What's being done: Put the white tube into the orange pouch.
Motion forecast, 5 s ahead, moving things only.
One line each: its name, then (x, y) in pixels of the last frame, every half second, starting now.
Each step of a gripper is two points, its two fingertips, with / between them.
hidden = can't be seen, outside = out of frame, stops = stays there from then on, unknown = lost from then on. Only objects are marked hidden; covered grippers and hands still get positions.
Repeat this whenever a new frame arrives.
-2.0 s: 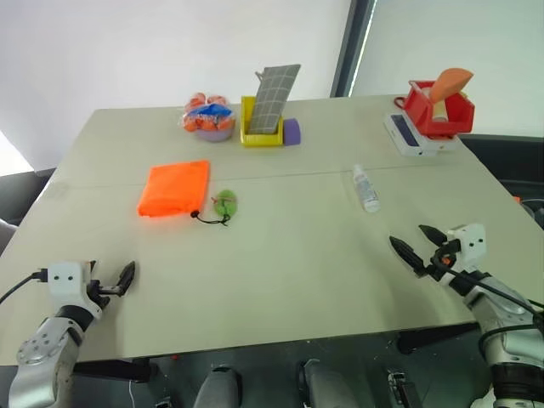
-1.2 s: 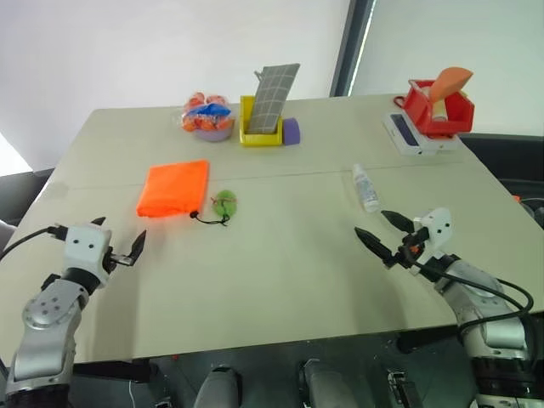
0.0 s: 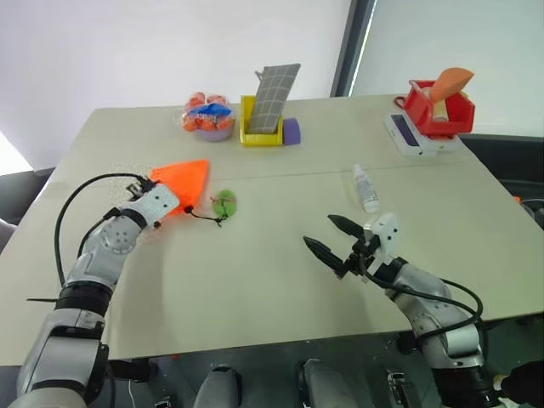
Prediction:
orange drawstring pouch: (175, 188) (173, 187) (196, 209) (217, 218) (223, 223) (221, 222) (222, 219) (225, 218) (222, 214) stops
white tube: (366, 189) (366, 189) (366, 189) (366, 189) (366, 189) (365, 187) (315, 252) (277, 242) (245, 226) hidden hidden
green fuzzy ring: (224, 204) (224, 204) (225, 204) (239, 208) hidden hidden hidden hidden hidden (252, 205) (254, 207)
left gripper: (159, 186)/(173, 205) (167, 195)/(171, 200) (202, 209)/(207, 213) (223, 208)/(225, 212) (242, 219)/(245, 223) (243, 219)/(246, 223) (244, 214)/(246, 217) (247, 212)/(250, 216) (250, 216)/(252, 219) (251, 223)/(253, 226) (246, 227)/(247, 230)
right gripper: (303, 236)/(327, 215) (303, 234)/(327, 213) (326, 212)/(354, 197) (351, 201)/(380, 192) (357, 200)/(378, 195) (363, 199)/(376, 195) (326, 271)/(338, 256) (282, 258)/(297, 243) (247, 239)/(258, 224) (235, 232)/(247, 221) (233, 244)/(250, 224)

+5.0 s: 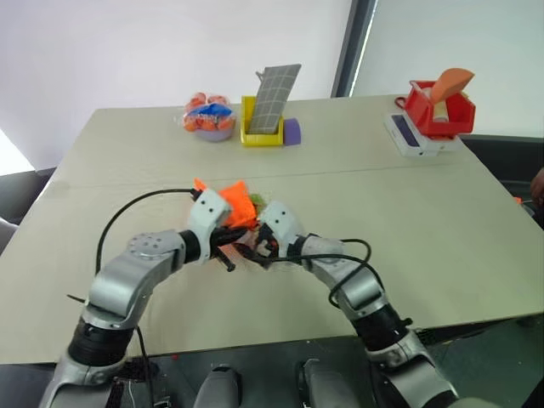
orange drawstring pouch: (224, 212) (214, 218) (203, 224) (207, 221) (207, 221) (203, 225) (208, 224) (208, 224) (214, 226) (218, 226) (220, 224)
white tube: hidden (210, 233) (198, 241) (199, 239) hidden hidden hidden hidden hidden hidden hidden
green fuzzy ring: (254, 207) (252, 209) (248, 216) (247, 216) (247, 216) (248, 216) (246, 216) (253, 216) (286, 218) (301, 212) (299, 202)
left gripper: (246, 227)/(247, 230) (201, 231)/(203, 234) (183, 245)/(184, 247) (196, 238)/(198, 241) (204, 240)/(205, 243) (193, 249)/(195, 254) (192, 236)/(202, 248) (179, 230)/(191, 244) (177, 223)/(191, 235) (216, 216)/(230, 239) (220, 214)/(234, 241)
right gripper: (233, 244)/(250, 224) (265, 252)/(284, 224) (262, 231)/(284, 207) (231, 252)/(234, 246) (209, 248)/(213, 244) (221, 242)/(227, 235) (245, 225)/(261, 207) (248, 214)/(259, 204) (287, 213)/(293, 209) (306, 207)/(309, 205) (304, 197)/(307, 194)

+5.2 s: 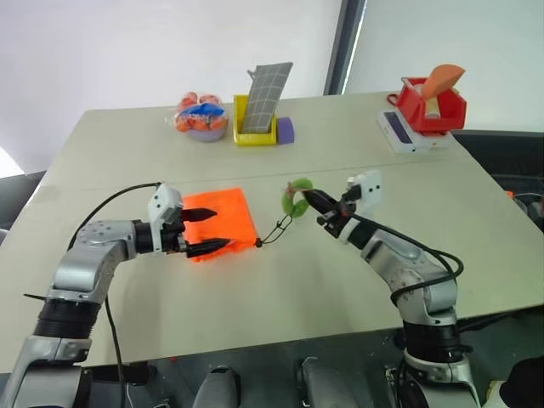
green fuzzy ring: (297, 197) (286, 194) (279, 193) (290, 196) (314, 196) (318, 196) (316, 195) (317, 192) (320, 191) (320, 191) (325, 192)
left gripper: (218, 213)/(231, 241) (243, 220)/(250, 251) (254, 228)/(258, 259) (249, 226)/(254, 259) (243, 220)/(250, 254) (253, 210)/(259, 244) (260, 208)/(269, 244) (258, 210)/(271, 243) (260, 209)/(271, 234) (268, 213)/(274, 227) (264, 220)/(268, 227)
right gripper: (302, 192)/(305, 190) (291, 188)/(294, 185) (285, 187)/(288, 184) (296, 190)/(300, 186) (320, 190)/(323, 188) (324, 191)/(327, 188) (322, 189)/(325, 186) (322, 187)/(326, 184) (325, 186)/(329, 184) (325, 186)/(328, 184) (331, 187)/(334, 184)

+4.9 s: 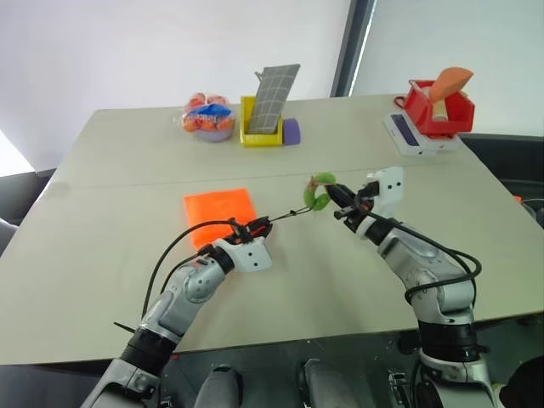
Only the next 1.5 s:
green fuzzy ring: (320, 191) (344, 193) (350, 198) (344, 219)
left gripper: (269, 217)/(273, 224) (241, 228)/(247, 239) (204, 221)/(225, 243) (158, 238)/(190, 252)
right gripper: (325, 186)/(328, 184) (351, 189)/(355, 186) (355, 198)/(363, 194) (354, 234)/(373, 225)

